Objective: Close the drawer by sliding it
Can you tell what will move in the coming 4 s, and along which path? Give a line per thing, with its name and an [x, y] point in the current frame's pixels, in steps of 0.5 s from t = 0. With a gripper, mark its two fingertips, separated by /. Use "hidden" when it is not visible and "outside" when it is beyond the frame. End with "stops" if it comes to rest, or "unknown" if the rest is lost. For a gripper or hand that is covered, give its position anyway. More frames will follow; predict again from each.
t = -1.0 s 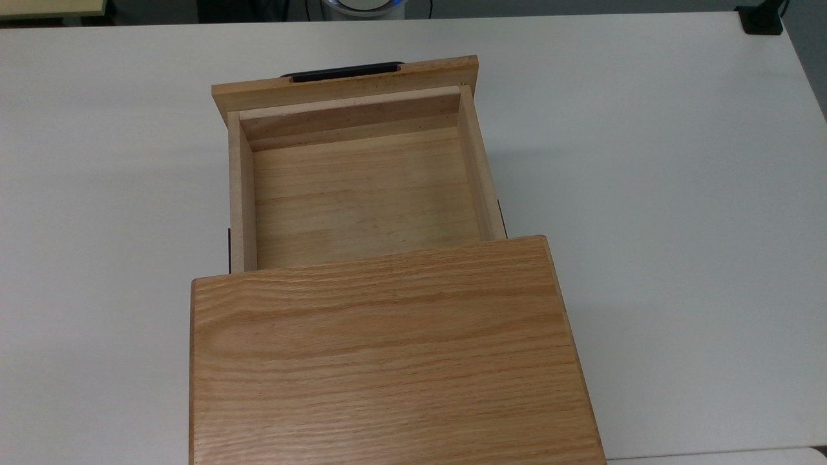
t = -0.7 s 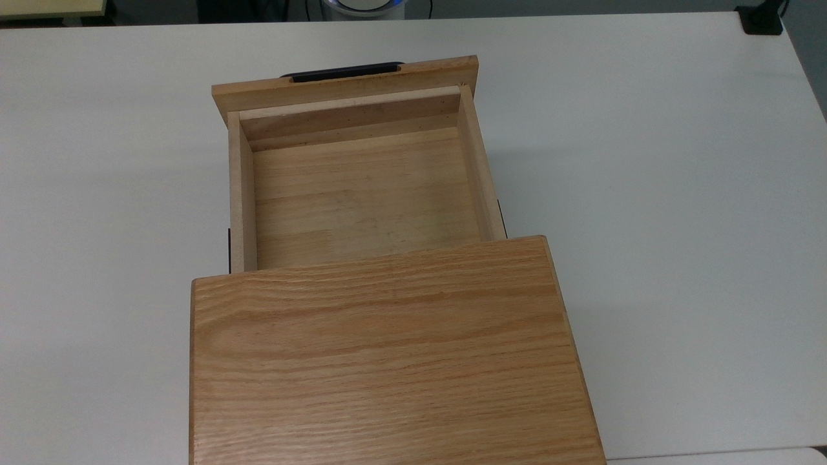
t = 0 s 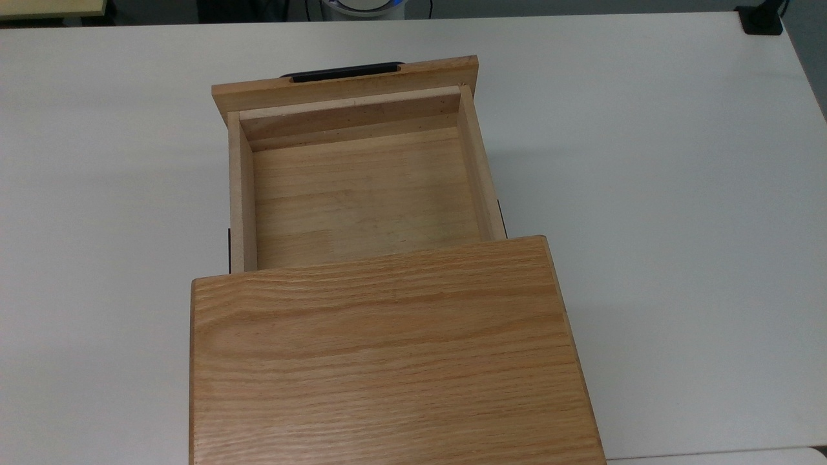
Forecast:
wooden drawer with black handle: [359, 176] [359, 176] [359, 176] [368, 244] [376, 317] [382, 365] [384, 378] stops
gripper: outside outside [348, 62]/[349, 62] [378, 124]/[378, 124] [381, 194]/[381, 194] [386, 245]/[387, 245] [378, 204]/[380, 204] [325, 21]/[364, 22] outside

